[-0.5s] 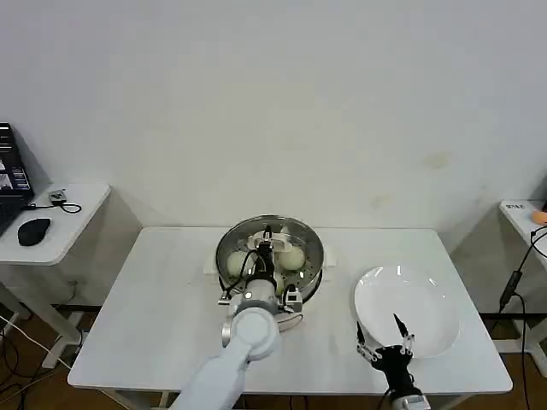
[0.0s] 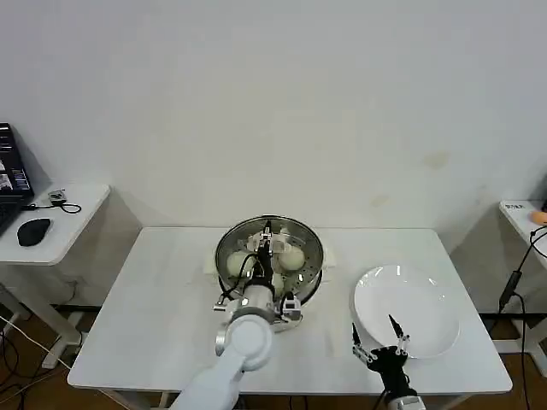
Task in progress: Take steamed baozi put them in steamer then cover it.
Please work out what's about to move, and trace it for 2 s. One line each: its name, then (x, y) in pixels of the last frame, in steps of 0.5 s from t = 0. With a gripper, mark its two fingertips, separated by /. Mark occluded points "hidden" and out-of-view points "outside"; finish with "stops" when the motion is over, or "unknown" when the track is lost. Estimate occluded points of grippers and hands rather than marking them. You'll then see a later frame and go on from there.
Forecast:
robot's left gripper: (274, 221)/(276, 243) (268, 228)/(272, 250) (199, 238)/(225, 259) (136, 291)/(173, 293) (127, 315)/(164, 313)
robot's right gripper: (356, 320)/(387, 313) (356, 321)/(387, 314) (356, 323)/(387, 316) (371, 332)/(402, 323) (366, 334)/(397, 324)

